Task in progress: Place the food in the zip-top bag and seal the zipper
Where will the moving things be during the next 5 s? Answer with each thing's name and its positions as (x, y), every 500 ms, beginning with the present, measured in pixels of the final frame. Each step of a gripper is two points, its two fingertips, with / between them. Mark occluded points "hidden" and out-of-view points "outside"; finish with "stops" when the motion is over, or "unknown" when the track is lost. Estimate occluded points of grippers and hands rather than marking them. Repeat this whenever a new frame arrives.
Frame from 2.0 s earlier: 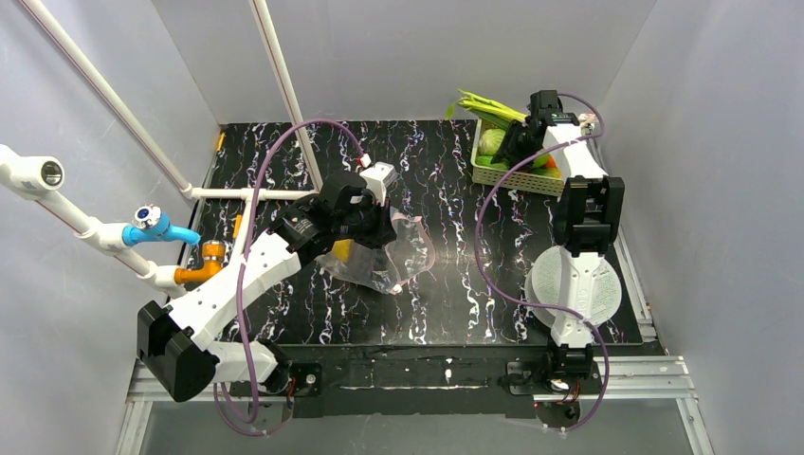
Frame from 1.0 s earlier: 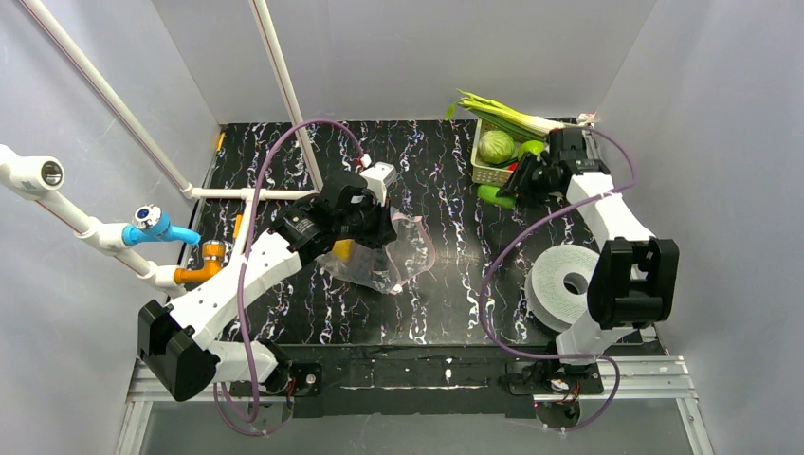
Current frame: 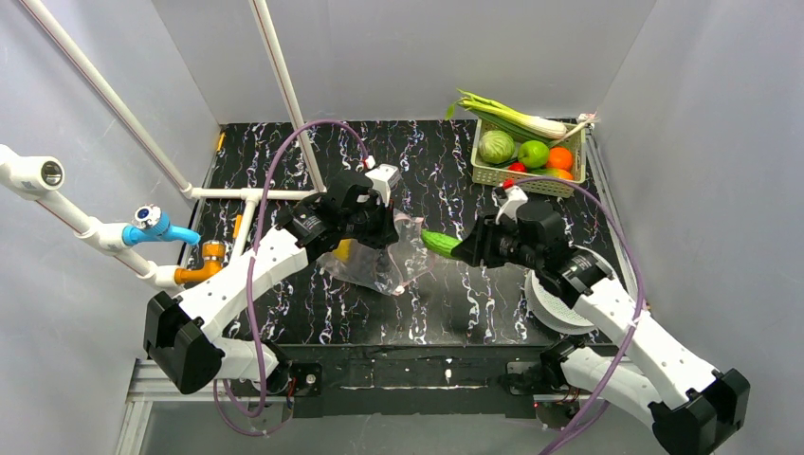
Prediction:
clear zip-top bag: (378, 254) (376, 254) (373, 253) (373, 253) (374, 251) (379, 247) (390, 243) (402, 238) (390, 242) (376, 247) (371, 249)
green cucumber: (443, 244) (436, 243) (430, 247) (409, 238) (399, 227) (394, 245) (398, 241) (402, 237) hidden hidden hidden
yellow food piece: (342, 249) (338, 249) (337, 249) (340, 249) (343, 249) (351, 248) (367, 247) (384, 246) (365, 248) (340, 250) (332, 250)
robot's left gripper: (399, 237)/(399, 237) (399, 236)/(399, 236) (398, 234)/(398, 234) (399, 234)/(399, 234) (399, 231)/(399, 231) (398, 230)/(398, 230) (389, 204)/(389, 204) (374, 206)/(374, 206) (351, 192)/(351, 192) (382, 221)/(382, 221) (385, 223)/(385, 223)
robot's right gripper: (453, 250)/(466, 249) (444, 248)/(458, 247) (441, 253)/(454, 249) (412, 241)/(426, 238) (398, 229)/(414, 227) (397, 227)/(420, 226) (421, 216)/(445, 213) (434, 214)/(460, 212) (468, 182)/(493, 188) (487, 168)/(518, 178) (514, 139)/(546, 147)

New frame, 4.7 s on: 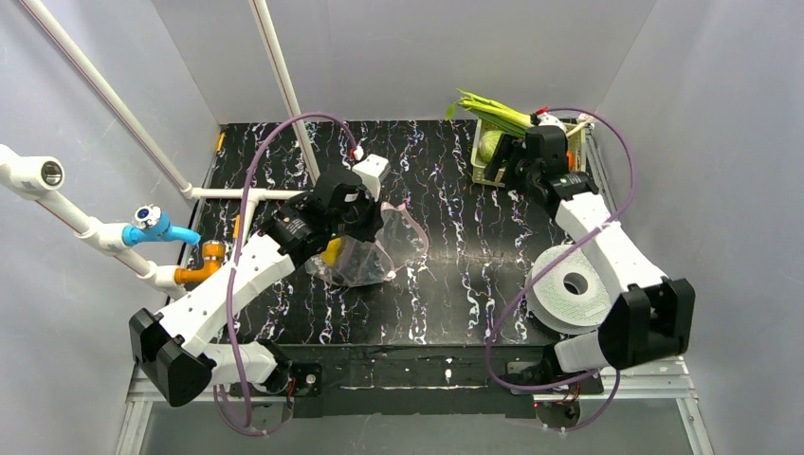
robot's left gripper: (382, 221)/(382, 221) (385, 223)/(385, 223) (387, 224)/(387, 224) (388, 225)/(388, 225) (390, 226)/(390, 226) (391, 229)/(391, 229) stops
robot's right gripper: (487, 169)/(517, 179) (513, 140)/(546, 148) (521, 153)/(554, 153) (521, 159)/(552, 161) (517, 155)/(546, 160) (523, 155)/(541, 159) (525, 147)/(543, 151) (531, 162)/(533, 163) (519, 149)/(544, 156) stops

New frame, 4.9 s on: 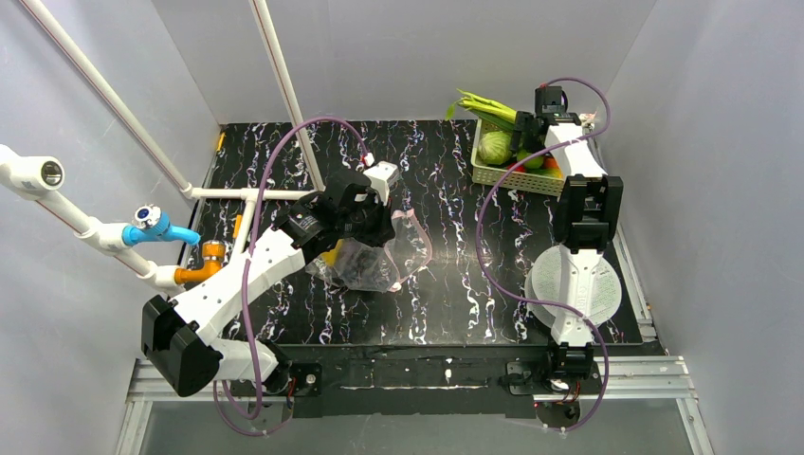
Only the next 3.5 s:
round green apple: (530, 156) (528, 156) (500, 173) (451, 212) (421, 228) (408, 241) (393, 260) (382, 264)
robot's right gripper: (517, 150)/(547, 156) (518, 149)/(543, 154) (499, 154)/(524, 163) (437, 213)/(458, 210) (399, 242)/(417, 236) (390, 240)/(410, 234) (396, 233)/(417, 228) (411, 232)/(428, 229)

